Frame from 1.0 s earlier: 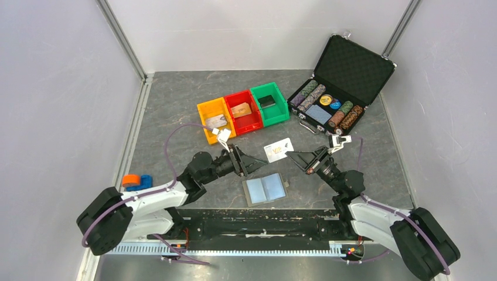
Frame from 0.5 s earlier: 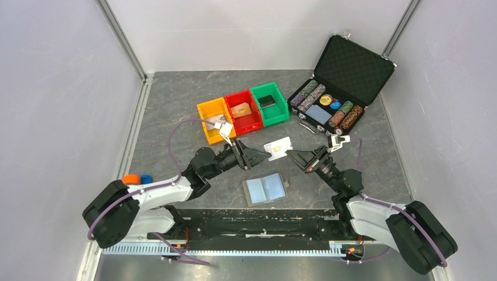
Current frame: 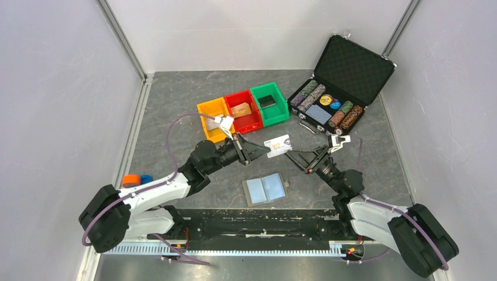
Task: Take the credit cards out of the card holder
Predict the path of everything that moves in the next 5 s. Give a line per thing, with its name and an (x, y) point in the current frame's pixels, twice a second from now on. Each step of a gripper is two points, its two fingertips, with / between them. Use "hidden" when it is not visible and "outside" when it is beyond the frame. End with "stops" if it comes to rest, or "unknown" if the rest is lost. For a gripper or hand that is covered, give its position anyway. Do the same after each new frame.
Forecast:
white credit card: (278, 146) (242, 132) (219, 123) stops
robot's left gripper: (269, 148)/(269, 148) (234, 132)/(234, 132) (212, 122)/(212, 122) (212, 119)/(212, 119) (212, 118)/(212, 118) (213, 119)/(213, 119) (213, 117)/(213, 117) (214, 114)/(214, 114) (213, 115)/(213, 114) (210, 117)/(213, 115) (208, 118)/(212, 114)
robot's right gripper: (287, 151)/(285, 151) (282, 163)/(287, 161) (281, 168)/(290, 163) stops

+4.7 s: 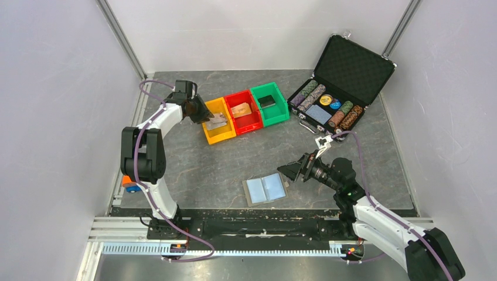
card holder with blue sleeves: (265, 189) (265, 189) (265, 189) (265, 189) (266, 189) (268, 188) (270, 185) (269, 182) (265, 177) stops
robot's left gripper: (209, 119)/(213, 116) (207, 114)/(213, 110) (212, 124)/(220, 119) (199, 149)/(216, 146) (191, 152)/(209, 149) (190, 153)/(208, 149) (190, 153)/(209, 149) (190, 153)/(209, 149) (190, 153)/(209, 149) (193, 153)/(211, 150) (203, 148)/(218, 152)
robot's right gripper: (278, 168)/(287, 164) (276, 165)/(287, 160) (278, 165)/(292, 161) (265, 182)/(280, 176) (243, 189)/(261, 179) (251, 191)/(264, 183) (257, 187)/(258, 186) (259, 176)/(259, 176) (248, 165)/(250, 164) (246, 167)/(255, 162) (273, 151)/(296, 144)

